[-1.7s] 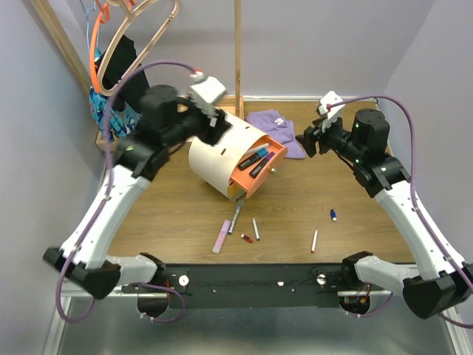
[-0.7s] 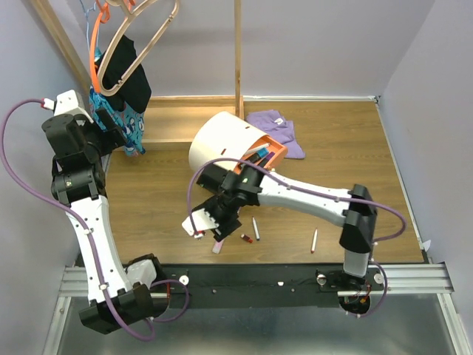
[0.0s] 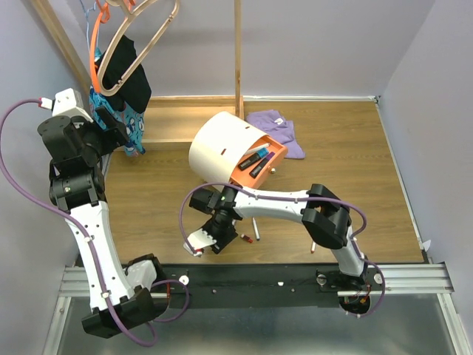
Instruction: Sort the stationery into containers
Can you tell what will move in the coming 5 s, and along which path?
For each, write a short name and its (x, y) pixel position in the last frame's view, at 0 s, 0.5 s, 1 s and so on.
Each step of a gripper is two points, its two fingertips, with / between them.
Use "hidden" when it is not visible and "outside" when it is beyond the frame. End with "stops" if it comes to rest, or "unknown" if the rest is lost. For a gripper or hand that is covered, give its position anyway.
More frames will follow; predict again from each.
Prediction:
long pen with light blue cap: (235, 217) (242, 218) (247, 220) stops
robot's left gripper: (98, 133)/(122, 123) (98, 136)/(122, 126) (96, 130)/(120, 120) (111, 122)/(132, 115) (112, 120)/(134, 114) (113, 121)/(134, 115) (121, 125)/(141, 119) (134, 128)/(153, 124) (178, 167)/(191, 182) (206, 217)/(201, 237) (238, 239)/(230, 250)
robot's right gripper: (224, 245)/(214, 237) (222, 241)/(220, 240) (191, 216)/(188, 213) (218, 129)/(219, 125) (246, 149)/(245, 145) (254, 162)/(250, 145) (271, 142)/(283, 129) (283, 194)/(287, 189) (289, 212)/(291, 203) (288, 197)/(293, 187) (292, 191)/(298, 183)

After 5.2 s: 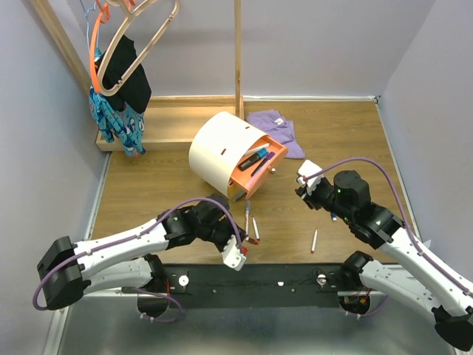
robot's left gripper: (245, 234)/(241, 240) (255, 227)/(253, 233) (254, 232)/(252, 237) (255, 234)/(254, 239) (248, 229)/(248, 236) (244, 228)/(245, 238) (252, 224)/(255, 233) (253, 224)/(255, 229) (244, 221)/(246, 228) (239, 225)/(241, 233) (247, 222)/(249, 230)
robot's right gripper: (296, 188)/(302, 180) (300, 184)/(307, 176) (303, 186)/(310, 179) (306, 188)/(313, 182) stops

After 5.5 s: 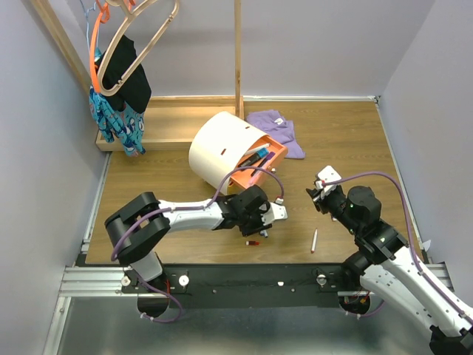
long pen with light blue cap: (258, 220) hidden (263, 214) (263, 214) (263, 214) (263, 214) (263, 214) (260, 220) (259, 210) (259, 186) (261, 159)
short white marker: (261, 225) hidden hidden (318, 179) (321, 175) (321, 175) (321, 175) (321, 175) (321, 175) hidden (321, 175)
robot's left gripper: (255, 224)/(257, 232) (264, 222)/(266, 230) (261, 182)/(264, 195) (197, 111)/(210, 123) (170, 112)/(187, 122) (160, 113)/(177, 122) (153, 118)/(172, 127) (152, 122)/(171, 130) (152, 120)/(172, 129) (160, 119)/(179, 129) (163, 124)/(181, 134)
robot's right gripper: (308, 187)/(315, 182) (310, 188)/(317, 182) (299, 196)/(304, 189) (279, 204)/(284, 197) (268, 213)/(273, 205) (270, 217)/(275, 209) (271, 225)/(274, 218) (271, 227)/(271, 227) (277, 216)/(277, 216) (280, 183)/(280, 183) (280, 152)/(280, 152)

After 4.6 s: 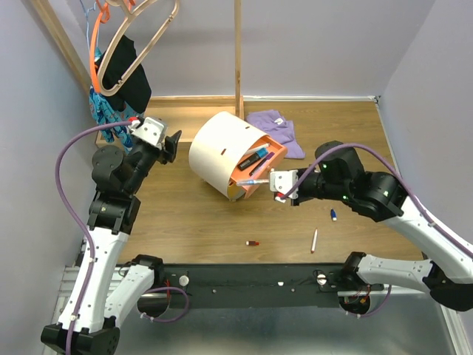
long pen with light blue cap: (258, 181) (261, 155) (266, 143) (258, 159) (254, 155) stops
short white marker: hidden (321, 175) (321, 175) (321, 174) (321, 175) (321, 174) (321, 174) (321, 174) (321, 174) (312, 155) (299, 123)
robot's left gripper: (161, 119)/(180, 129) (162, 124)/(181, 134) (157, 127)/(176, 136) (155, 127)/(175, 135) (160, 124)/(180, 133) (164, 121)/(183, 132) (168, 118)/(185, 131) (169, 117)/(186, 129) (169, 117)/(186, 129) (180, 120)/(197, 133) (214, 116)/(225, 125)
robot's right gripper: (280, 180)/(280, 180) (281, 147)/(281, 147) (287, 129)/(287, 129) (285, 146)/(280, 140) (303, 133)/(306, 121) (328, 151)/(333, 146) (319, 171)/(321, 166) (317, 173)/(319, 169) (317, 173)/(317, 172) (316, 161)/(316, 161) (316, 105)/(316, 105)

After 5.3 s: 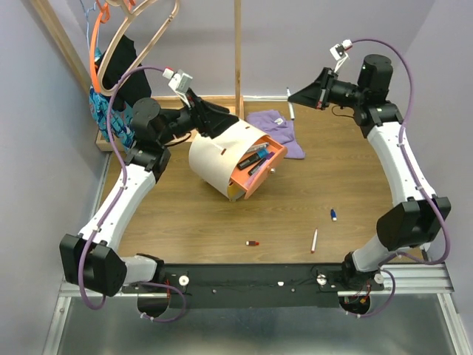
short white marker: (290, 104) (276, 95) (267, 98) (264, 101) (262, 102) (261, 103) (261, 104) (257, 111) (246, 126) (237, 141) (230, 151)
robot's left gripper: (229, 108)/(238, 115) (259, 105)/(265, 112) (261, 106)/(267, 112) (267, 103)/(271, 109) (271, 106)/(273, 109) (271, 106)/(273, 110) (267, 106)/(270, 109) (267, 106)/(267, 107) (258, 121)/(258, 121) (239, 149)/(240, 151) (232, 161)/(232, 162)
robot's right gripper: (290, 98)/(290, 98) (274, 89)/(274, 89) (266, 92)/(266, 92) (261, 95)/(261, 95) (260, 96)/(260, 96) (260, 98)/(260, 98) (260, 98)/(260, 98) (261, 98)/(261, 98) (285, 105)/(291, 100) (314, 174)/(325, 172) (331, 205)/(339, 202)

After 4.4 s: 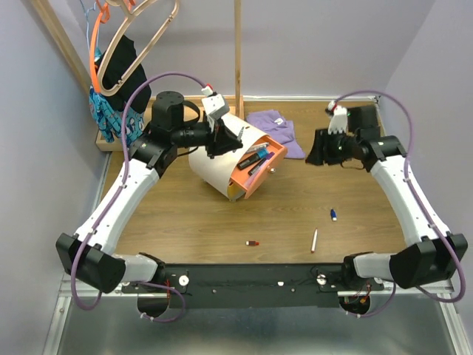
short white marker: (238, 139) (232, 149) (225, 158) (226, 156) (226, 152) (226, 150) (227, 148) (228, 146) (228, 146) (233, 161) (250, 174)
blue marker cap: (333, 214) (333, 214) (333, 214) (334, 216) (335, 214) hidden hidden hidden hidden hidden (335, 153)
robot's left gripper: (243, 142)/(243, 143) (232, 161)/(232, 162) (229, 161)/(229, 162) (229, 158)/(230, 160) (230, 156)/(230, 157) (230, 154)/(230, 155) (230, 152)/(231, 154) (231, 150)/(232, 151) (231, 150)/(232, 151) (236, 169)/(237, 171) (253, 171)/(253, 172)
robot's right gripper: (307, 160)/(318, 159) (330, 201)/(338, 197) (333, 213)/(339, 209) (331, 215)/(336, 212) (333, 215)/(336, 210) (332, 215)/(334, 207) (332, 218)/(334, 211) (333, 218)/(335, 213) (333, 216)/(335, 213) (339, 187)/(339, 187) (333, 153)/(333, 153)

